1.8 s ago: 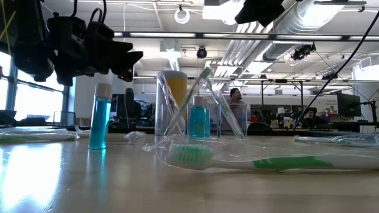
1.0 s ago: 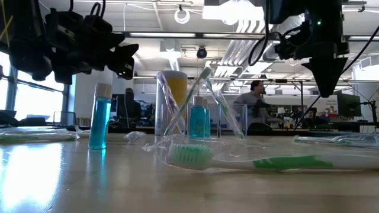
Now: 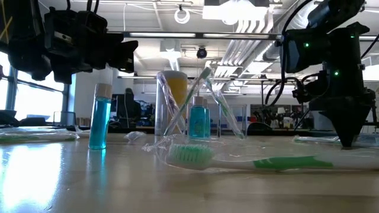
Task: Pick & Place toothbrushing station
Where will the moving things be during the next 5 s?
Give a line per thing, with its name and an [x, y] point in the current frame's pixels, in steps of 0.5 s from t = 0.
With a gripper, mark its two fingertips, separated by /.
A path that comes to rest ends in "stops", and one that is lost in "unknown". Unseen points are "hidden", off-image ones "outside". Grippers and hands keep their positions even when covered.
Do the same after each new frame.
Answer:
wrapped grey-and-white toothbrush: [342, 140] [333, 138] [307, 89] [266, 36] [215, 20] [184, 14] [173, 14] [172, 15] [172, 16] [173, 17] [173, 21]
robot's left gripper: [136, 43]/[123, 37] [140, 48]/[128, 43] [145, 57]/[136, 51] [157, 43]/[148, 27] [163, 33]/[156, 14] [162, 34]/[157, 15] [170, 21]/outside [179, 29]/[174, 8] [183, 31]/[178, 11] [184, 33]/[179, 14] [184, 33]/[181, 21]
robot's right gripper: [346, 149]/[351, 145] [346, 149]/[346, 149] [342, 115]/[342, 115] [262, 24]/[262, 24] [223, 27]/[223, 27] [197, 13]/[197, 13] [188, 24]/[188, 24] [188, 18]/[188, 18] [186, 24]/[186, 24] [186, 24]/[186, 24] [184, 26]/[184, 26]

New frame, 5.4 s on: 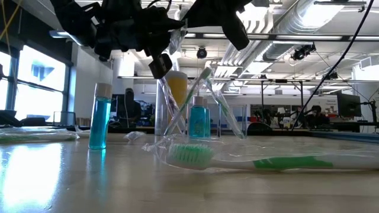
wrapped grey-and-white toothbrush: [178, 33] [183, 45] [187, 54] [188, 53] [188, 52] [188, 53] [190, 54] [221, 48] [247, 45] [228, 65] [225, 80]
robot's left gripper: [184, 30]/[183, 26] [186, 32]/[185, 29] [193, 56]/[192, 56] [193, 52]/[193, 52] [194, 54]/[193, 53] [194, 54]/[193, 54] [195, 53]/[192, 54] [183, 60]/[180, 63] [153, 39]/[149, 40] [140, 60]/[135, 59] [137, 73]/[134, 70]
robot's right gripper: [184, 26]/[184, 25] [208, 17]/[212, 7] [203, 20]/[207, 21] [183, 16]/[185, 20] [180, 26]/[183, 28] [176, 25]/[178, 27] [177, 27]/[177, 27] [206, 34]/[206, 34] [235, 24]/[236, 24] [222, 47]/[222, 48] [215, 68]/[215, 68]

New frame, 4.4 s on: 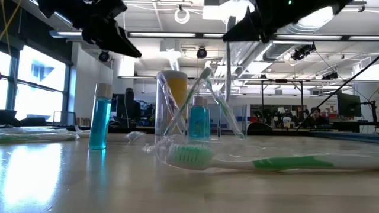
wrapped grey-and-white toothbrush: [229, 62] [225, 77] [222, 92] [221, 98] stops
robot's left gripper: [141, 55]/[137, 55] [138, 70]/[135, 67] [136, 75]/[133, 71] [135, 75]/[133, 69] [136, 57]/[131, 48] [123, 23]/[107, 12] [106, 46]/[88, 38] [104, 84]/[91, 82] [107, 78]/[94, 75] [110, 77]/[99, 75] [109, 87]/[100, 87]
robot's right gripper: [223, 39]/[223, 39] [216, 64]/[216, 64] [214, 70]/[216, 72] [220, 49]/[225, 54] outside/[240, 9] [251, 12]/[247, 22] [253, 24]/[245, 37] [248, 40]/[241, 51] stops

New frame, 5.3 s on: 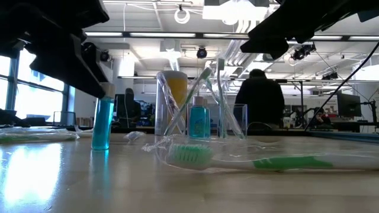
small blue mouthwash bottle: [104, 117] [104, 117] [108, 116] [110, 107] hidden hidden hidden hidden hidden hidden hidden
robot's left gripper: [112, 93]/[103, 95] [113, 95]/[104, 97] [114, 97]/[110, 98] [116, 90]/[111, 90] outside outside outside outside outside outside outside
robot's right gripper: [247, 37]/[241, 49] [247, 37]/[241, 49] [247, 37]/[241, 49] [253, 34]/[243, 48] [227, 30]/[218, 41] outside outside outside outside outside outside

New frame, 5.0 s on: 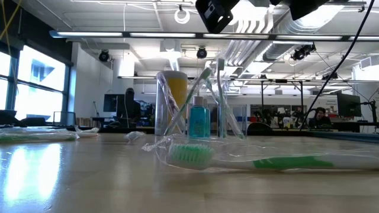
small blue mouthwash bottle: hidden hidden hidden hidden hidden hidden hidden [188, 7] [198, 1] hidden hidden
robot's left gripper: outside outside outside outside outside outside outside outside outside [197, 6]/outside outside
robot's right gripper: outside outside outside outside outside outside outside [186, 3]/[185, 6] outside outside outside

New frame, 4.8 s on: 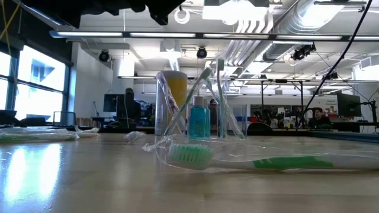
small blue mouthwash bottle: hidden hidden hidden hidden [182, 2] [179, 7] [178, 15] [180, 19] [181, 23] [184, 30] [186, 38]
robot's left gripper: outside outside outside [196, 1]/outside [193, 17]/[191, 13] [191, 28]/[189, 24] [182, 56]/[180, 54] [180, 56]/[177, 54] [180, 56]/[176, 54] [182, 53]/[179, 51] [183, 51]/[180, 49]
robot's right gripper: outside outside outside outside outside outside outside outside/[187, 12] outside/[182, 14] [182, 1]/[182, 13] [184, 11]/[184, 18]

